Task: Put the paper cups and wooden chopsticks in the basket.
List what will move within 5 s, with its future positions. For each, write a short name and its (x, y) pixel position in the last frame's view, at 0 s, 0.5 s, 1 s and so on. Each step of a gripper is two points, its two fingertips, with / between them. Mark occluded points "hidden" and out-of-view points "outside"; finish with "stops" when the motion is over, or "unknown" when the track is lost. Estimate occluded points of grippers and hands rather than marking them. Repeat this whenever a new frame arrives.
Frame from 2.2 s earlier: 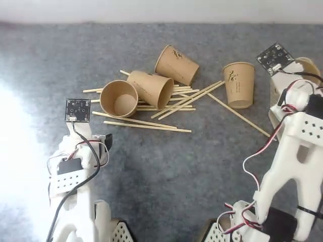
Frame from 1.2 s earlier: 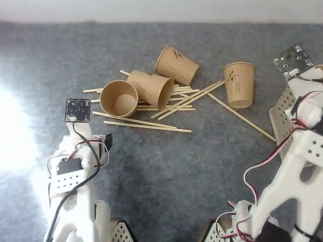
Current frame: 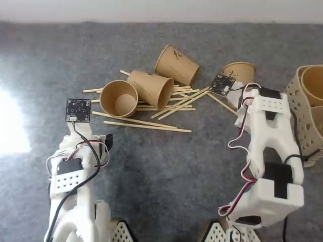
wooden chopstick: (241, 116) (241, 116) (241, 118) (241, 116) (242, 102) (272, 95) (312, 105) hidden hidden (307, 125) (307, 125)
wooden chopstick: (192, 100) (192, 100) (192, 100) (192, 102) (193, 109) stops
left gripper: (89, 137)/(111, 135) (89, 137)/(111, 135) (89, 137)/(111, 135) (89, 137)/(111, 135) (89, 137)/(111, 135) (89, 137)/(111, 135) (90, 138)/(112, 136) (90, 139)/(112, 137) (89, 138)/(112, 136) (88, 137)/(111, 134) (86, 119)/(114, 118)
right gripper: (246, 126)/(257, 114) (249, 129)/(260, 118) (250, 129)/(258, 121) (252, 125)/(256, 122) (258, 115)/(261, 112) (282, 123)/(286, 122) (310, 107)/(315, 106) (319, 113)/(322, 115) (317, 115)/(322, 116) (312, 116)/(322, 111) (285, 128)/(304, 123)

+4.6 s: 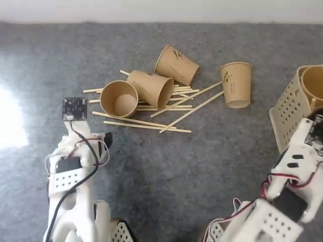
beige perforated basket: (301, 115) (301, 115) (301, 115) (301, 115) (301, 115) (301, 115) (301, 115) (302, 115) (300, 114) (293, 119) (274, 136)
brown paper cup: (314, 90) (314, 90) (314, 90) (314, 90) (314, 90) (314, 90) (314, 90) (313, 89) (306, 86) (295, 92) (273, 106)
brown paper cup: (119, 99) (119, 99) (119, 99) (118, 100) (117, 100) (138, 93) (171, 87) (179, 88) (186, 73) (191, 66) (203, 71)
left gripper: (87, 136)/(111, 133) (86, 115)/(115, 115) (87, 101)/(116, 102) (94, 98)/(113, 99) (100, 94)/(109, 95) (123, 84)/(127, 87) (154, 75)/(158, 79) (163, 75)/(167, 78) (170, 57)/(174, 61) (173, 44)/(178, 47) (184, 48)/(188, 51)
right gripper: (310, 116)/(322, 110) (279, 130)/(299, 126) (257, 141)/(283, 138) (253, 145)/(276, 143) (248, 150)/(269, 148) (254, 148)/(275, 147) (291, 133)/(313, 133) (303, 120)/(319, 122) (297, 111)/(305, 110) (287, 116)/(293, 113) (265, 137)/(270, 134)

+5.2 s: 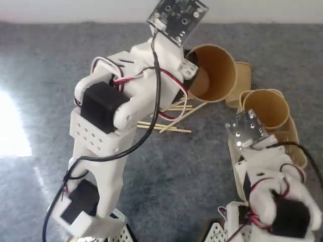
brown paper cup: (264, 112) (270, 116) stops
brown paper cup: (208, 74) (245, 78) (246, 74) (244, 74) (258, 89) (282, 106) (294, 109) (292, 104) (274, 113) stops
left gripper: (188, 50)/(193, 53) (226, 52)/(230, 55) (228, 47)/(233, 50) (226, 46)/(231, 49) (241, 59)/(246, 63) (268, 77)/(273, 81) (283, 84)/(287, 88) (279, 78)/(284, 81) (275, 77)/(290, 89) (229, 44)/(247, 56) (136, 41)/(158, 48)
right gripper: (256, 145)/(261, 142) (255, 155)/(261, 152) (256, 157)/(272, 149) (264, 156)/(285, 151) (272, 172)/(286, 170) (275, 188)/(280, 188) (275, 185)/(280, 185) (274, 180)/(279, 180) (274, 180)/(279, 180) (273, 170)/(278, 170) (281, 140)/(288, 139)

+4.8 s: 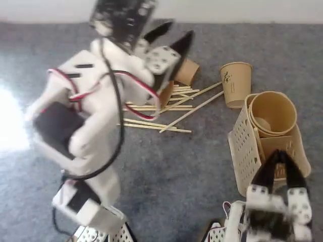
beige perforated basket: (269, 144) (269, 144) (269, 144) (269, 144) (269, 144) (269, 144) (269, 144) (268, 143) (268, 144) (266, 143) (272, 136)
brown paper cup: (270, 116) (270, 116) (270, 116) (270, 116) (270, 116) (270, 116) (271, 116) (268, 116) (271, 116) (268, 116) (277, 109)
brown paper cup: (274, 113) (274, 113) (274, 113) (274, 113) (274, 113) (274, 113) (275, 113) (272, 113) (275, 113) (271, 113) (280, 105)
left gripper: (173, 21)/(193, 31) (81, 70)/(106, 74) (83, 117)/(101, 120) (90, 125)/(104, 127) (98, 132)/(106, 133) (100, 135)/(107, 136) stops
right gripper: (277, 151)/(283, 151) (287, 123)/(296, 122) (288, 126)/(296, 124) (280, 128)/(288, 126) (272, 130)/(280, 128) (263, 133)/(271, 131) (261, 133)/(268, 131) (263, 133)/(270, 131) (264, 133)/(271, 131) (259, 135)/(266, 133) (264, 132)/(272, 130)

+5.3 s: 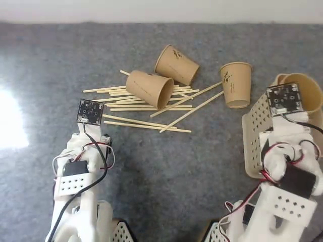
beige perforated basket: (283, 126) (287, 119) (290, 113) stops
brown paper cup: (296, 98) (300, 92) (303, 86) stops
brown paper cup: (300, 94) (303, 87) (306, 82) stops
brown paper cup with printed logo: (236, 85) (236, 85) (236, 85) (236, 85) (236, 84) (236, 84) (236, 87) (237, 93) hidden (241, 102) (239, 102)
right gripper: (279, 124)/(286, 123) (280, 116)/(287, 114) (276, 109)/(285, 105) (250, 105)/(267, 97) (241, 89)/(257, 84) (241, 80)/(253, 76) (241, 85)/(249, 82) (238, 104)/(249, 100) (234, 102)/(251, 96) (233, 90)/(253, 82) (231, 90)/(250, 82)

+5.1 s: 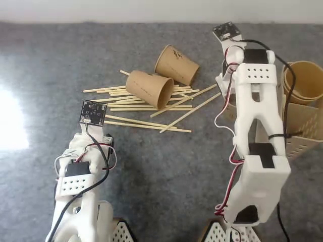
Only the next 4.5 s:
brown paper cup with printed logo: (238, 102) (238, 102) (237, 102) (237, 97) hidden (312, 63) hidden hidden hidden hidden
right gripper: (231, 91)/(249, 83) (231, 90)/(249, 82) (229, 91)/(243, 84) (228, 95)/(235, 91) (250, 66)/(255, 64) (296, 60)/(301, 58) (302, 65)/(307, 63) (300, 69)/(306, 66) (302, 69)/(310, 66) (305, 69)/(314, 66)

